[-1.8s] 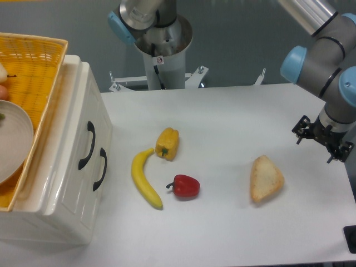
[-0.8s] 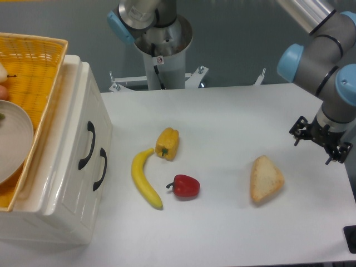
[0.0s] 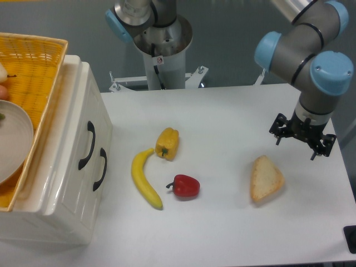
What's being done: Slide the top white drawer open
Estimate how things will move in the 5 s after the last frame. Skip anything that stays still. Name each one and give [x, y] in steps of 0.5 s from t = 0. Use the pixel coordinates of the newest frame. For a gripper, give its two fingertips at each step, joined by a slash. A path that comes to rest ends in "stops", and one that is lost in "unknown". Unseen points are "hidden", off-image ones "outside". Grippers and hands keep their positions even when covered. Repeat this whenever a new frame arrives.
gripper: [310, 157]/[278, 143] [288, 148]/[253, 142] [247, 138]/[211, 138] [191, 140]/[156, 139] [165, 135]/[130, 131] [143, 137]/[108, 133] [135, 143]/[99, 141] [126, 145]/[91, 144] [123, 147]/[88, 145] stops

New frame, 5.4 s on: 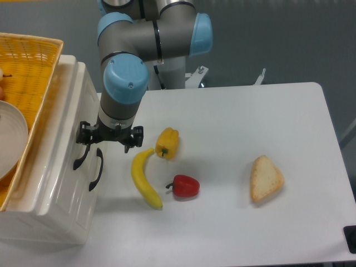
top white drawer: [27, 142] [27, 142] [27, 142] [27, 142] [28, 142] [28, 141] [31, 142] [36, 142] [42, 142] [50, 143] [58, 144]
gripper: [125, 149]/[90, 147] [122, 149]/[88, 146] [121, 149]/[87, 145] [120, 149]/[86, 146] [121, 150]/[87, 146] [122, 148]/[89, 144] [124, 149]/[90, 144] [128, 149]/[95, 145] [136, 150]/[103, 145] [142, 151]/[109, 147] [154, 150]/[121, 148]

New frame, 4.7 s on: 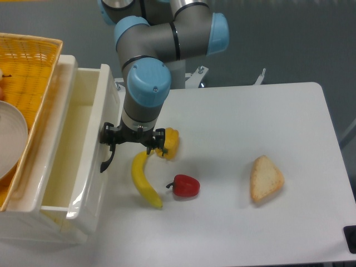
top white drawer: [53, 144] [63, 144] [72, 144] [79, 144] [86, 144] [90, 144] [95, 144] [98, 144] [101, 144] stops
gripper: [146, 151]/[113, 148] [158, 150]/[124, 148] [165, 149]/[132, 147] [171, 148]/[139, 146] [178, 149]/[145, 146] [181, 149]/[149, 147] [186, 149]/[153, 147] [190, 149]/[157, 147] [192, 149]/[159, 147] [195, 148]/[163, 147] [192, 150]/[160, 149]

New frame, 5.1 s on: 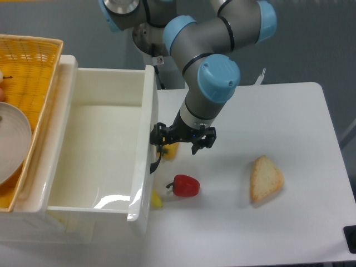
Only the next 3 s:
gripper: [191, 151]/[159, 149] [191, 154]/[159, 152] [192, 154]/[161, 152] [190, 155]/[159, 152] [206, 149]/[174, 146] [262, 140]/[227, 137] [292, 152]/[260, 141]

